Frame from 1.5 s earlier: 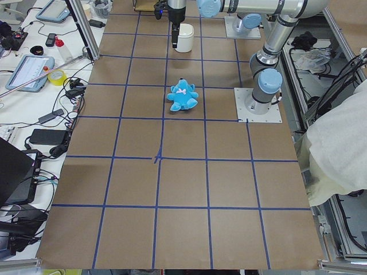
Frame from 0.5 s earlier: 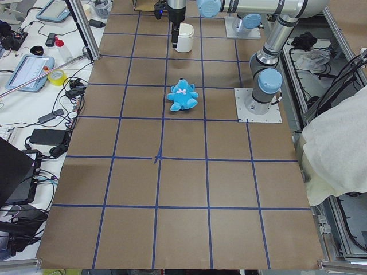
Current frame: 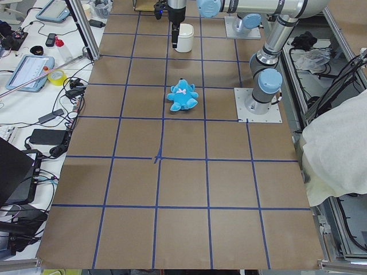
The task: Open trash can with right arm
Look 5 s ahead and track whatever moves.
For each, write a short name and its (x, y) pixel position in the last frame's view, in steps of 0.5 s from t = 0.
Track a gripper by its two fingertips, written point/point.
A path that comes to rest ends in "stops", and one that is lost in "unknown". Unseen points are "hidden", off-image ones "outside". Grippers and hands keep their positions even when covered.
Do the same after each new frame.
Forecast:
robot's right gripper: outside outside outside outside (174, 6)/outside (179, 13)/(178, 6) (179, 14)/(179, 13) (182, 17)/(182, 17) (181, 23)/(181, 23) (178, 24)/(178, 24) (178, 24)/(178, 24)

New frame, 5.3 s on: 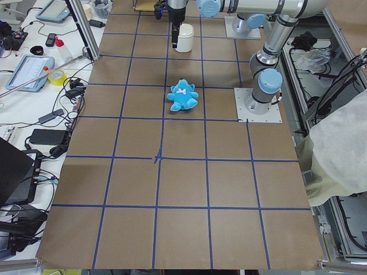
robot's right gripper: (179, 26)/(179, 26) (179, 26)/(179, 26) (178, 21)/(178, 21) (179, 14)/(179, 14) (180, 22)/(180, 22) (178, 18)/(178, 18) (175, 3)/(175, 3) outside outside outside outside

